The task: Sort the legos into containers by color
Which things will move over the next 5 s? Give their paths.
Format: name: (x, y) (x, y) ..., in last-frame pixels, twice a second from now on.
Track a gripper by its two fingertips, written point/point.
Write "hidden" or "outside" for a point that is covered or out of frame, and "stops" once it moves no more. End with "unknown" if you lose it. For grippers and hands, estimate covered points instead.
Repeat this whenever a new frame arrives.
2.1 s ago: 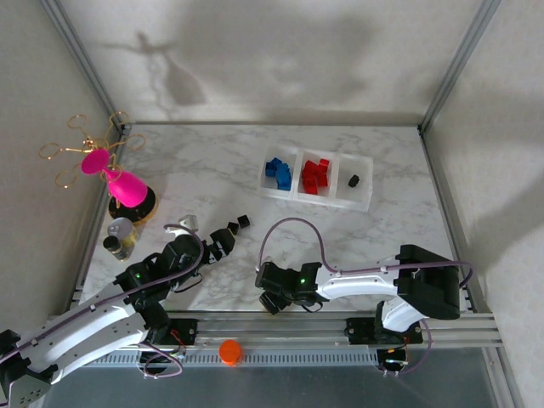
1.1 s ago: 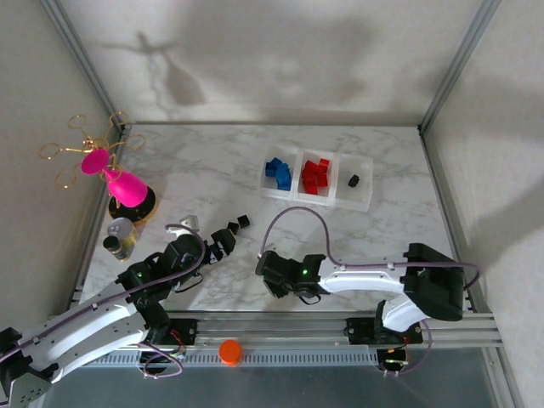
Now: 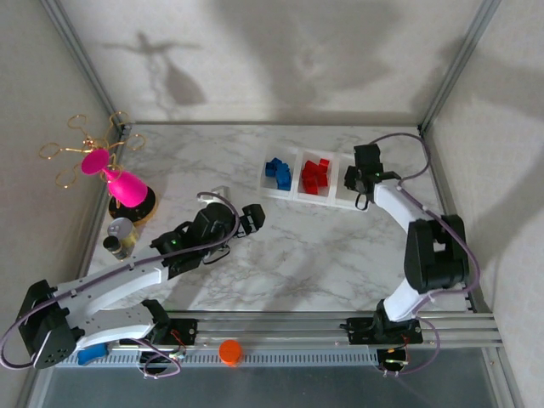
robot's left gripper: (231, 216)/(258, 208) (235, 214)/(262, 207) (229, 212)/(255, 205) (208, 223)/(233, 212) (188, 231)/(213, 219) (178, 235)/(203, 222) (176, 236)/(201, 222) (176, 236)/(201, 222) (179, 233)/(204, 220) (205, 224)/(231, 214) (223, 216)/(249, 208)
robot's right gripper: (353, 178)/(361, 181) (346, 167)/(359, 171) (323, 166)/(340, 168) (268, 218)/(285, 212) (234, 244)/(251, 235) (215, 247)/(232, 237) (213, 249)/(228, 238) (217, 246)/(224, 241) (238, 236)/(245, 232) (312, 187)/(321, 188) (349, 173)/(358, 176)

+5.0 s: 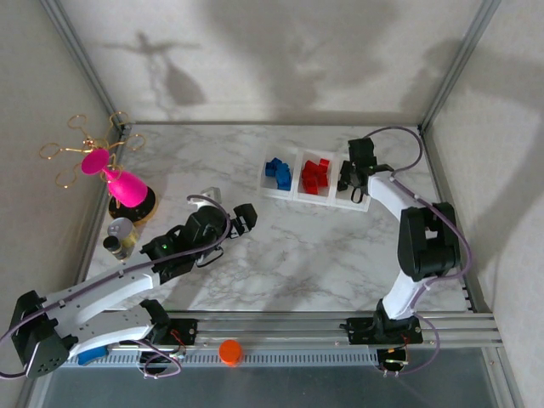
robot's left gripper: (223, 216)/(250, 207) (224, 213)/(250, 205) (214, 214)/(240, 205) (196, 229)/(221, 217) (187, 233)/(212, 220) (187, 233)/(212, 220) (188, 233)/(214, 221) (195, 232)/(222, 221) (220, 221)/(247, 214) (234, 216)/(261, 210) (234, 213)/(261, 207)
robot's right gripper: (349, 173)/(358, 176) (345, 163)/(360, 167) (311, 178)/(328, 179) (261, 219)/(280, 214) (242, 226)/(261, 219) (239, 226)/(254, 220) (241, 222)/(249, 219) (258, 212)/(266, 210) (319, 185)/(327, 186) (349, 173)/(357, 175) (346, 165)/(360, 169)

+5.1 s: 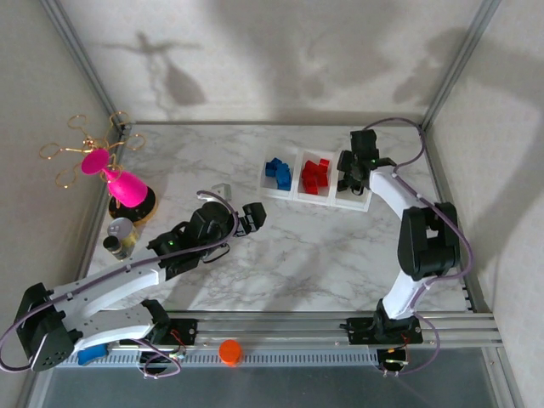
robot's left gripper: (233, 212)/(260, 206) (216, 217)/(243, 209) (194, 229)/(219, 218) (182, 231)/(208, 219) (182, 231)/(207, 218) (182, 231)/(207, 218) (184, 230)/(209, 218) (199, 227)/(225, 216) (224, 216)/(251, 210) (225, 212)/(252, 207) (169, 200)/(201, 189)
robot's right gripper: (345, 162)/(360, 166) (292, 185)/(309, 185) (239, 228)/(258, 223) (219, 222)/(240, 218) (225, 222)/(240, 218) (228, 223)/(238, 221) (233, 223)/(243, 221) (294, 191)/(304, 192) (354, 170)/(363, 174) (349, 162)/(369, 168) (385, 183)/(413, 198)

